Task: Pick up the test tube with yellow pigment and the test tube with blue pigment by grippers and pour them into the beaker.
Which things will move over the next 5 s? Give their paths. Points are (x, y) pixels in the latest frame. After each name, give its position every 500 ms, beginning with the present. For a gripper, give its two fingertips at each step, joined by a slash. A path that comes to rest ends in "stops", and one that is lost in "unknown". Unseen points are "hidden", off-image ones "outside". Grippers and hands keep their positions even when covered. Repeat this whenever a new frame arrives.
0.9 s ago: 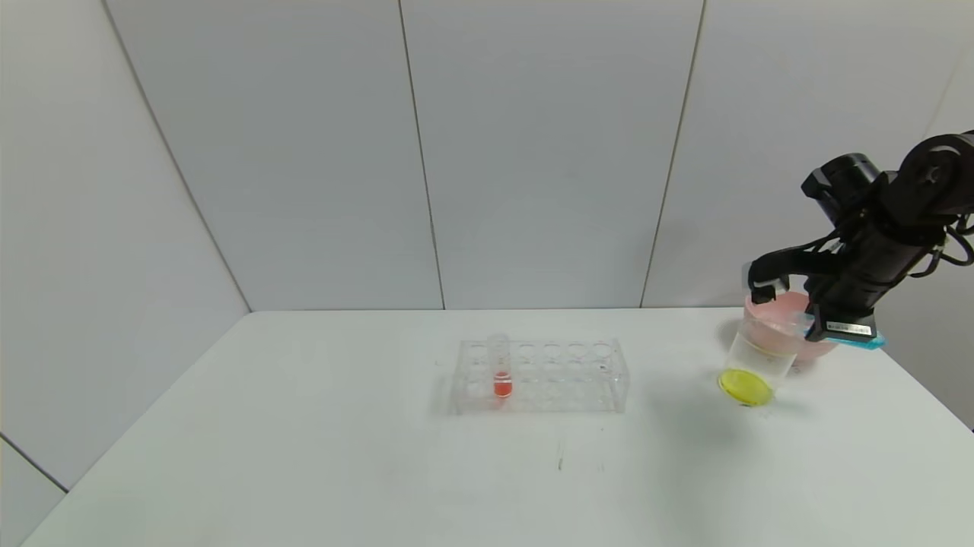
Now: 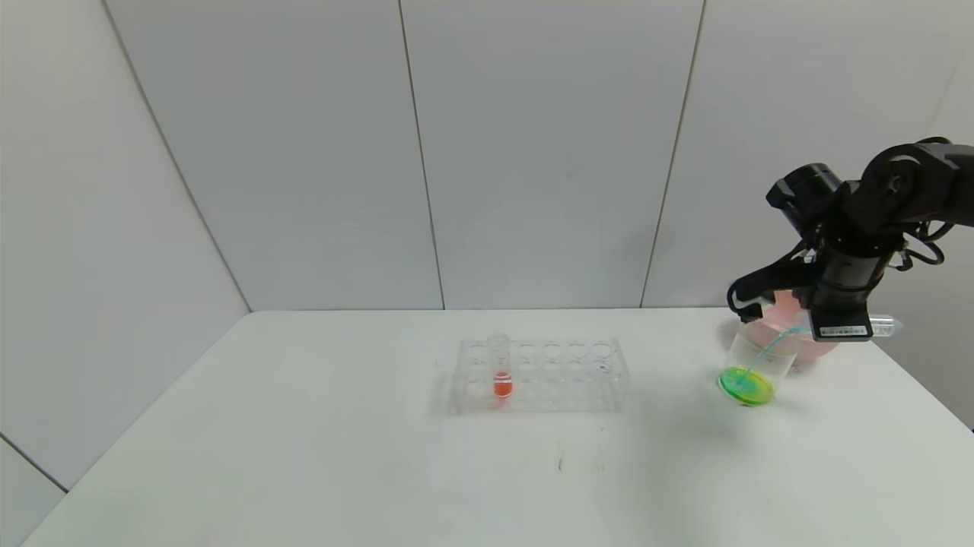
clear test tube for blue pigment: (851, 327) (842, 324) (830, 324) (810, 323) (764, 290) (734, 262) (767, 257) (800, 253) (809, 259) (789, 278) (779, 305)
robot's right gripper: (817, 332)/(814, 315) (811, 332)/(806, 315) (801, 333)/(797, 316) (785, 332)/(782, 316) (719, 283)/(725, 271) (718, 239)/(727, 232) (746, 226)/(757, 223) (800, 227)/(813, 224) (817, 238)/(829, 237) (796, 254)/(807, 252) (774, 266)/(796, 264)

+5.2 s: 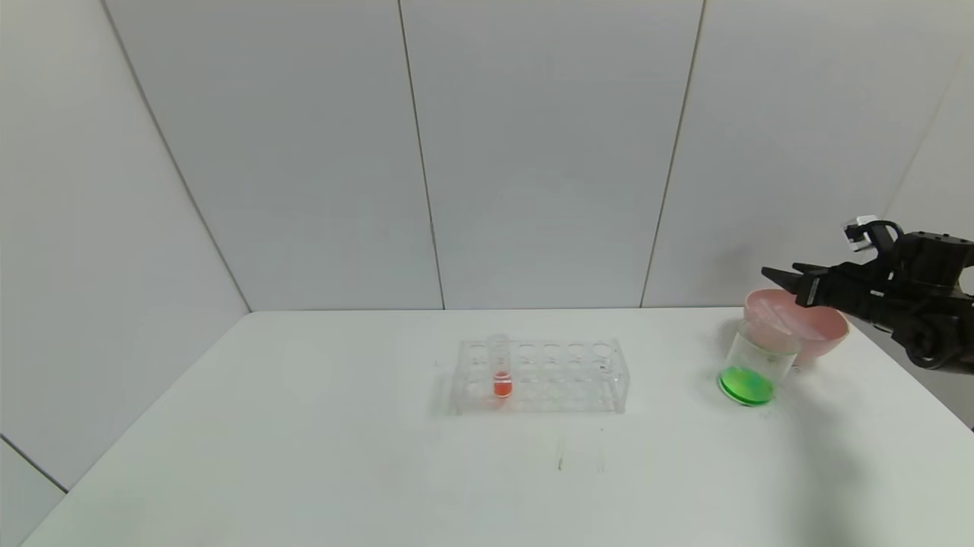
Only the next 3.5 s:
robot's right gripper: (769, 268)/(797, 264) (749, 254)/(786, 248) (724, 205)/(777, 202) (873, 139)/(949, 135) outside stops

